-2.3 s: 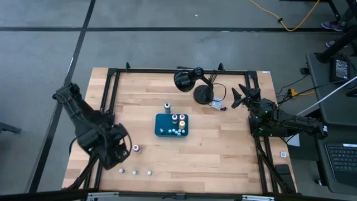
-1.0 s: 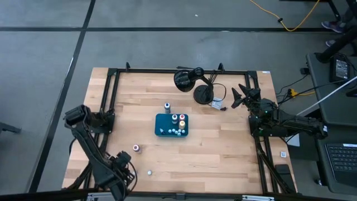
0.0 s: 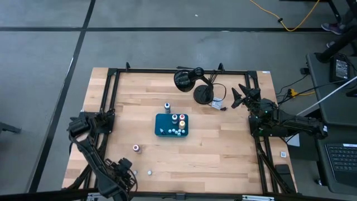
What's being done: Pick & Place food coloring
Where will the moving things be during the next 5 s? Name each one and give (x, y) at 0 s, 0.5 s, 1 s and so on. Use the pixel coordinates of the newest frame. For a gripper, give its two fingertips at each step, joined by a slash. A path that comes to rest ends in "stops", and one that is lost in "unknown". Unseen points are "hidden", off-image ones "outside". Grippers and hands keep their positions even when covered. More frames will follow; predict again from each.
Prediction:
robot's left gripper: (118, 168)/(125, 173) (119, 169)/(124, 173) (121, 171)/(123, 172) (124, 168)/(126, 169) (141, 153)/(143, 155) (156, 126)/(157, 128) (162, 116)/(162, 118) (166, 124)/(166, 126) (167, 129)/(168, 131) (167, 129)/(168, 133) (168, 126)/(169, 131)

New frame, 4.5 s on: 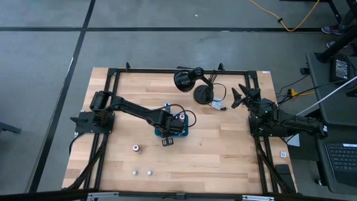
robot's left gripper: (167, 129)/(168, 133) (168, 126)/(169, 131) (160, 131)/(161, 137) (148, 153)/(148, 159) (147, 167)/(146, 173) (150, 171)/(150, 177) (150, 172)/(150, 176) (154, 168)/(154, 171) (160, 142)/(160, 144) (167, 124)/(167, 126) (171, 125)/(171, 127)

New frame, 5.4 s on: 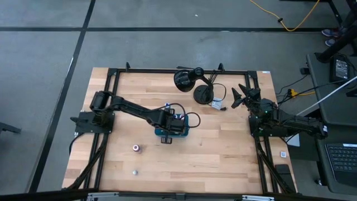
robot's left gripper: (172, 126)/(172, 128) (172, 126)/(172, 129) (172, 126)/(171, 130) (166, 130)/(165, 135) (154, 147)/(154, 156) (144, 166)/(144, 176) (138, 171)/(141, 179) (136, 170)/(139, 177) (135, 172)/(137, 177) (137, 174)/(138, 176) (155, 165)/(155, 167)

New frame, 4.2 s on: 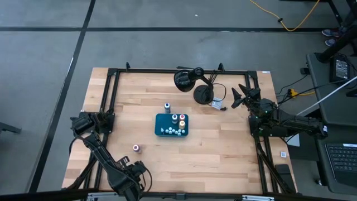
robot's left gripper: (135, 173)/(137, 176) (144, 173)/(145, 175) (161, 153)/(161, 155) (170, 125)/(171, 127) (161, 120)/(162, 122) (162, 127)/(163, 129) (162, 128)/(163, 130) (163, 125)/(164, 130) (160, 123)/(162, 129) (145, 137)/(150, 145) (141, 142)/(146, 149)

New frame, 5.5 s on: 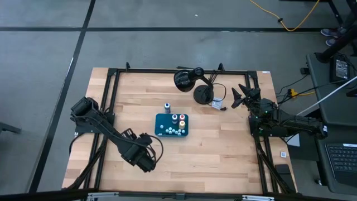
robot's left gripper: (136, 141)/(141, 149) (135, 144)/(140, 152) (136, 146)/(138, 150) (142, 141)/(144, 145) (151, 127)/(151, 131) (160, 113)/(160, 118) (165, 109)/(165, 113) (165, 112)/(166, 117) (166, 111)/(166, 118) (158, 99)/(162, 107) (161, 93)/(169, 97)

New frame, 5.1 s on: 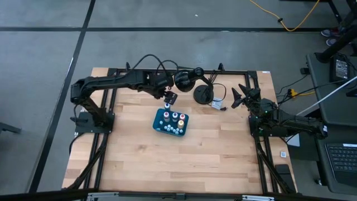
robot's left gripper: (163, 94)/(171, 98) (166, 99)/(173, 102) (166, 102)/(173, 105) (165, 104)/(171, 106) (164, 105)/(170, 107) (166, 105)/(169, 106) (164, 98)/(168, 100) (152, 94)/(156, 97) (149, 110)/(152, 114) (151, 110)/(153, 114) (156, 111)/(158, 115)

